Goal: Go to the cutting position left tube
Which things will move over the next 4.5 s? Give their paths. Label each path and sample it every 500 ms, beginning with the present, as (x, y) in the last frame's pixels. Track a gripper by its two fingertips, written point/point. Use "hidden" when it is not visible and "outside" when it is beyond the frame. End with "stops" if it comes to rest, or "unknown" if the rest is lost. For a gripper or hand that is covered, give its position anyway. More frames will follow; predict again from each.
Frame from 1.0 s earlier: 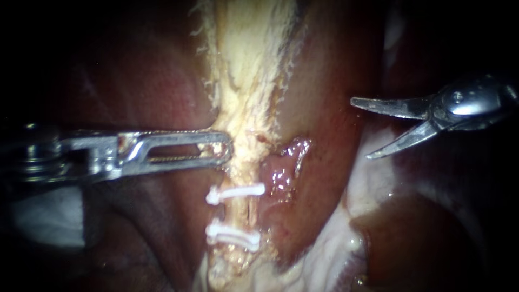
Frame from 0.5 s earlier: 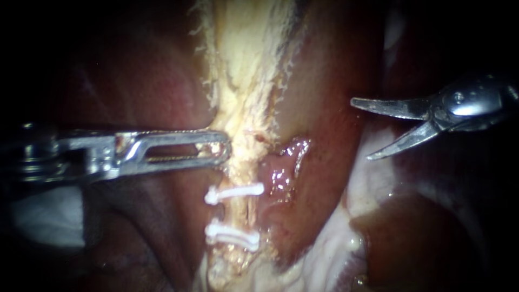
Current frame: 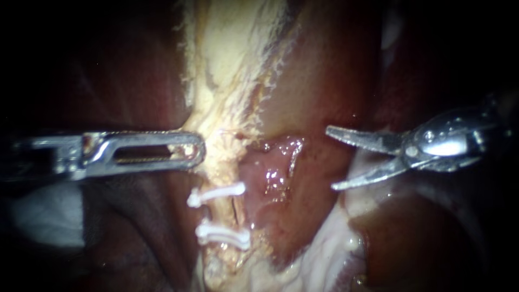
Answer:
pale yellow gallbladder with ducts: (227, 114) (219, 114) (214, 116) stops
white surgical clip: (216, 193) (200, 194) (193, 200) (191, 203) (190, 203) stops
pair of white surgical clips: (223, 234) (214, 234) (208, 238) (206, 239) (205, 240) (203, 241) stops
left gripper: (204, 150)/(200, 147) (188, 149)/(183, 146) (182, 156)/(177, 152) stops
right gripper: (326, 130)/(332, 187) (265, 185)/(269, 237) (221, 209)/(227, 255) (208, 208)/(215, 252) (191, 213)/(196, 255) (174, 217)/(177, 258) (166, 221)/(170, 262) (160, 221)/(167, 263) (156, 219)/(161, 259) (153, 217)/(158, 256)

